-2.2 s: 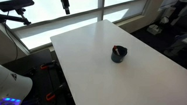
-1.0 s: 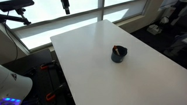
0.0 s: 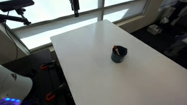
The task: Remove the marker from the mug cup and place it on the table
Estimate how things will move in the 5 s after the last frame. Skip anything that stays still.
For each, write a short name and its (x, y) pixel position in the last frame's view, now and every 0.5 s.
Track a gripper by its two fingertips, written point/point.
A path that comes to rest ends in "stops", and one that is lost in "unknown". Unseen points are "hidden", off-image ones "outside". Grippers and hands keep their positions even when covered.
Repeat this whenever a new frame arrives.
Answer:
gripper: (78, 16)/(74, 10) (88, 21)/(84, 13) (95, 28)/(92, 18) (99, 34)/(99, 23) (105, 40)/(106, 29) (108, 41)/(108, 29) (108, 42)/(108, 30) (112, 43)/(114, 32) (116, 44)/(119, 34) (115, 47)/(118, 37) (116, 48)/(119, 39)

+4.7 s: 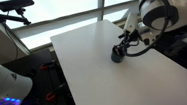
red-capped marker: (117, 51) (117, 51) (117, 51) (117, 51) (118, 50) (122, 44) (117, 38) (112, 33) (110, 37) (109, 41) (110, 44)
dark teal mug: (119, 54) (119, 54) (119, 54) (119, 54) (120, 54) (122, 53) stops
gripper: (116, 48)/(119, 38) (115, 49)/(118, 41) (114, 49)/(116, 45) (115, 49)/(115, 47) (115, 48)/(116, 46) (117, 40)/(118, 38) (115, 32)/(115, 30) (107, 31)/(107, 28) (103, 34)/(103, 32) (105, 39)/(106, 37) (107, 42)/(107, 40)

